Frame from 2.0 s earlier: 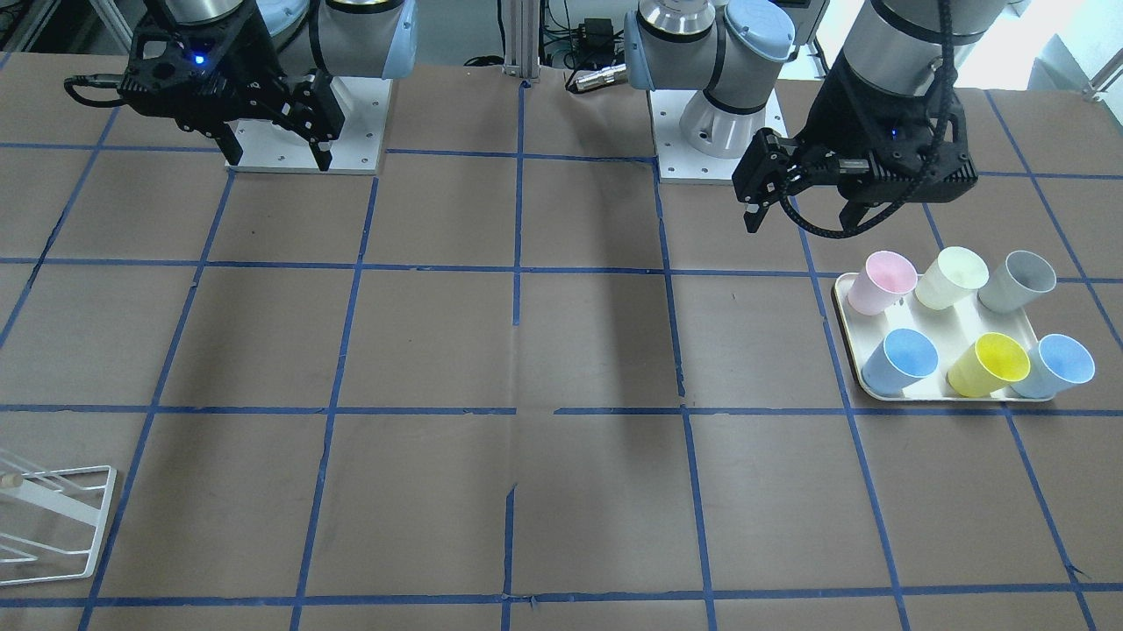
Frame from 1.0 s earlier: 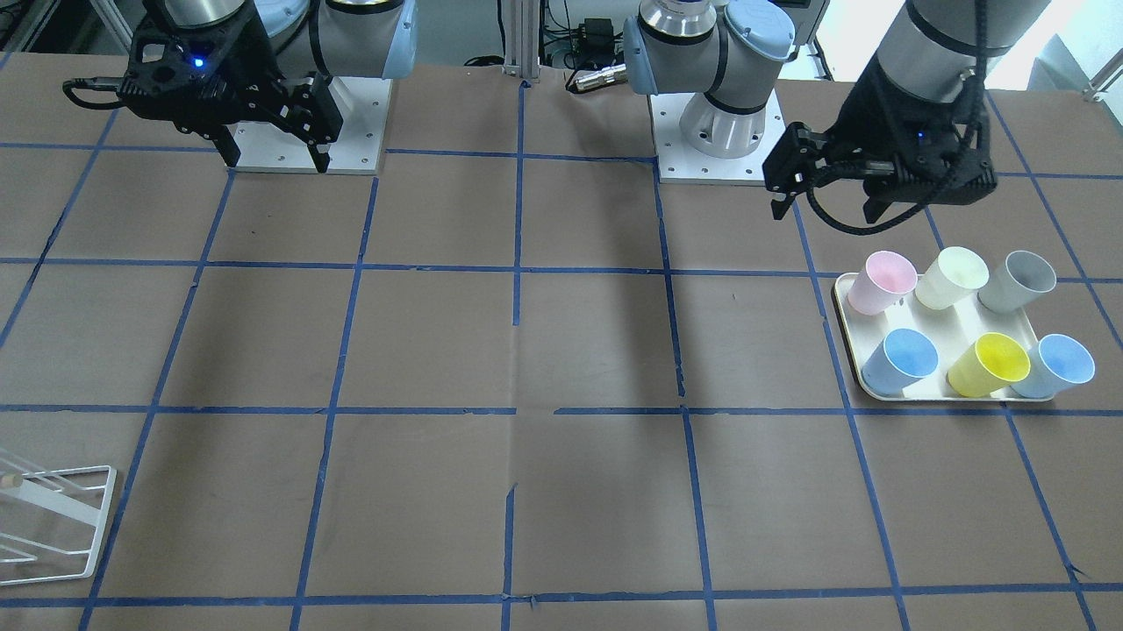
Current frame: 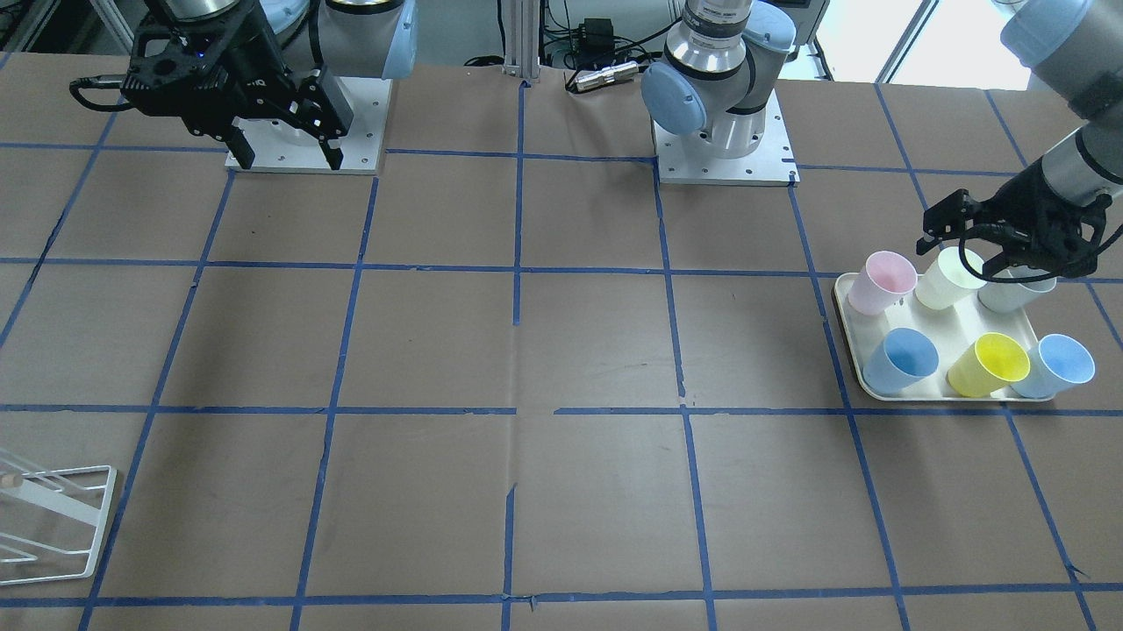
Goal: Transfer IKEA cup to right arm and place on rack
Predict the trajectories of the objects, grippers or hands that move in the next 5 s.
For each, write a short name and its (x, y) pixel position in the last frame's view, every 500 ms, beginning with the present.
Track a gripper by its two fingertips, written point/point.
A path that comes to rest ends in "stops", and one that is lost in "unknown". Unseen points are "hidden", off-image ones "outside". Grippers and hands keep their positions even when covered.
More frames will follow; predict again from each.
pink cup: (883, 282) (883, 282) (883, 282) (883, 282) (883, 282) (881, 275) (878, 261) (874, 247) (822, 220) (694, 174) (580, 131)
robot's left gripper: (978, 273)/(917, 252) (955, 291)/(898, 270) (942, 299)/(888, 277) (939, 304)/(887, 283) (926, 299)/(896, 286) (910, 293)/(905, 291) (908, 287)/(907, 287) (922, 264)/(920, 263) (855, 241)/(854, 240) (704, 213)/(703, 211) (607, 153)/(606, 151)
robot's right gripper: (334, 166)/(255, 165) (402, 145)/(333, 164) (448, 106)/(395, 149) (438, 88)/(409, 147) (446, 58)/(434, 130) (446, 46)/(450, 121) (450, 48)/(455, 123) (445, 49)/(460, 124) (450, 61)/(467, 129) (454, 61)/(470, 129) (445, 78)/(463, 142)

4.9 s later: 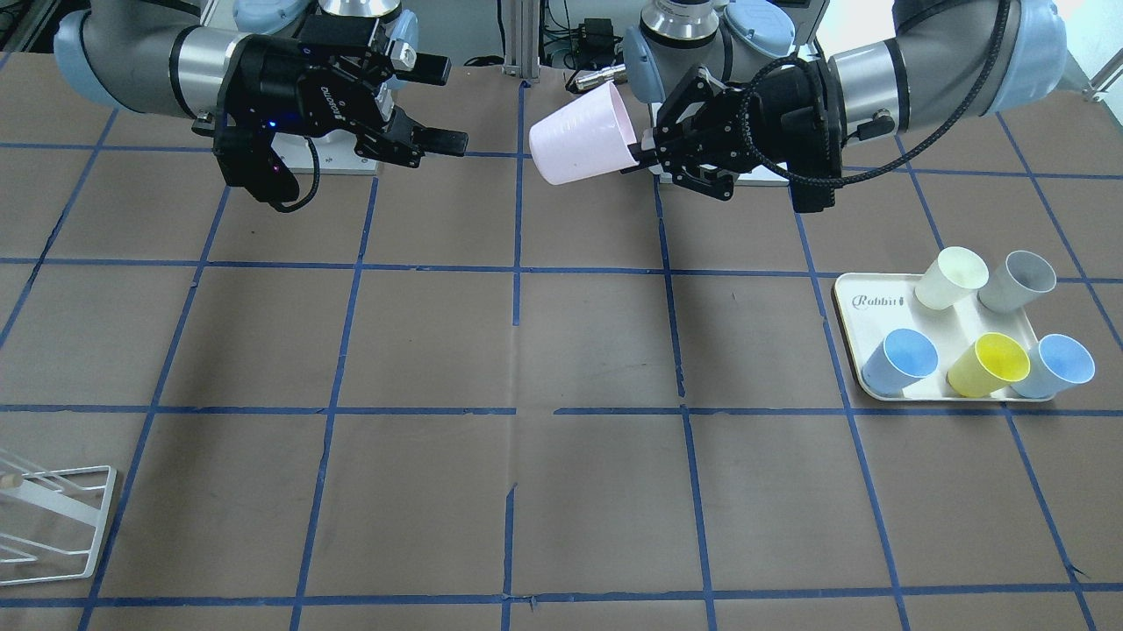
pink cup: (584, 135) (552, 104) (520, 73) (493, 47) (493, 47) (493, 47) (492, 46) (489, 43) (470, 47) (386, 71) (290, 111)
robot's left gripper: (616, 162)/(616, 161) (546, 106)/(546, 104) (529, 90)/(529, 88) (525, 83)/(525, 80) (524, 81)/(523, 78) (523, 80)/(523, 78) (524, 81)/(523, 78) (525, 89)/(522, 72) (544, 118)/(532, 39) (591, 145)/(569, 66) (673, 253)/(625, 213)
robot's right gripper: (447, 77)/(465, 141) (431, 86)/(452, 146) (432, 70)/(454, 126) (440, 52)/(460, 107) (448, 43)/(467, 91) (458, 42)/(472, 80) (462, 44)/(473, 76) (459, 32)/(470, 66) (441, 37)/(453, 71) (363, 62)/(378, 95) (281, 82)/(268, 119)

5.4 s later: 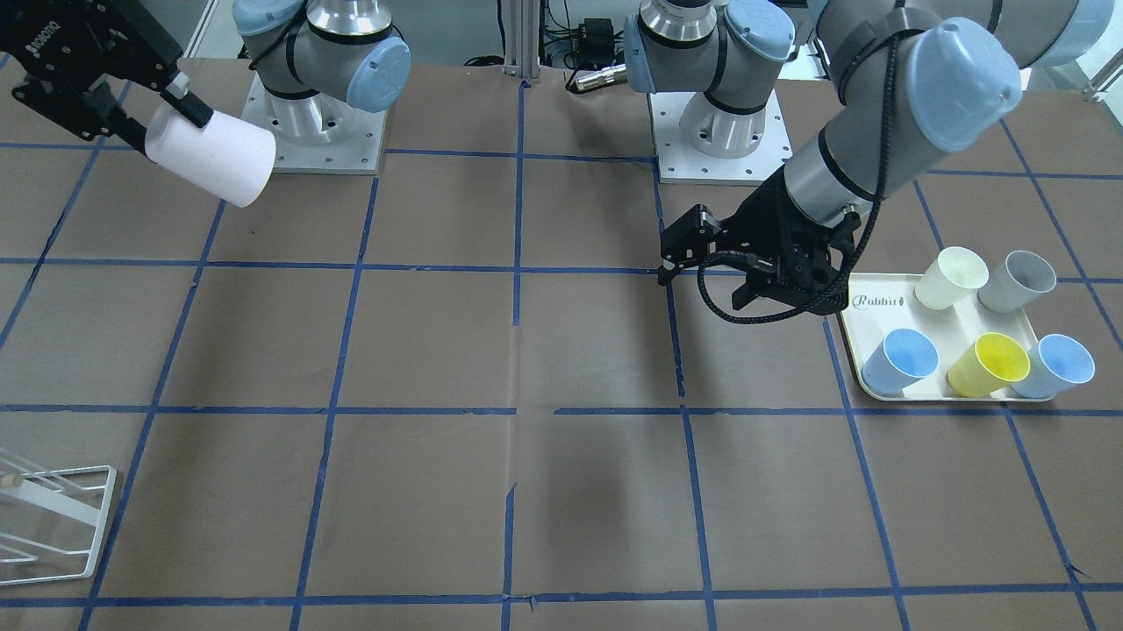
pink cup: (211, 154) (101, 217) (40, 284) (8, 335) (4, 365) (0, 392) (2, 407) (3, 422) (12, 432) (20, 441) (24, 443)
robot's left gripper: (726, 299)/(660, 275) (748, 254)/(662, 237) (764, 231)/(679, 216) (784, 222)/(698, 207) (797, 214)/(710, 202) (807, 213)/(723, 207) stops
robot's right gripper: (216, 122)/(180, 154) (122, 182)/(64, 201) (39, 264)/outside outside outside outside outside outside (2, 414)/outside (15, 429)/outside (21, 432)/outside

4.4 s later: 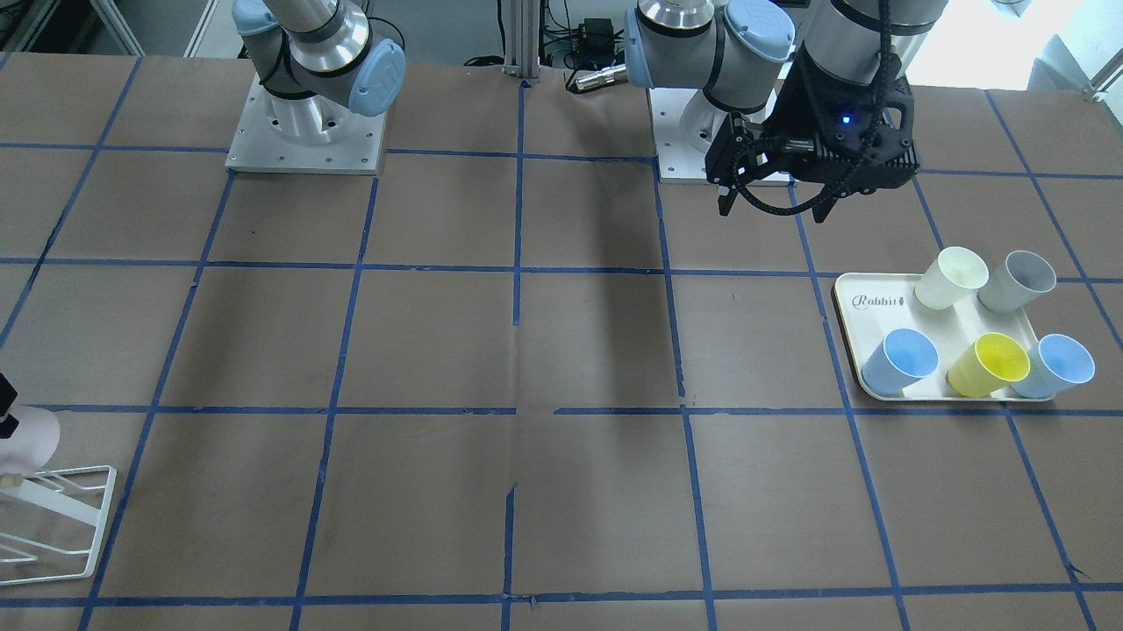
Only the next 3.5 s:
robot's right gripper: (12, 427)/outside (19, 432)/outside (23, 432)/outside (10, 417)/outside (20, 319)/outside (112, 231)/(24, 220) (239, 190)/(146, 187) (321, 170)/(237, 172)

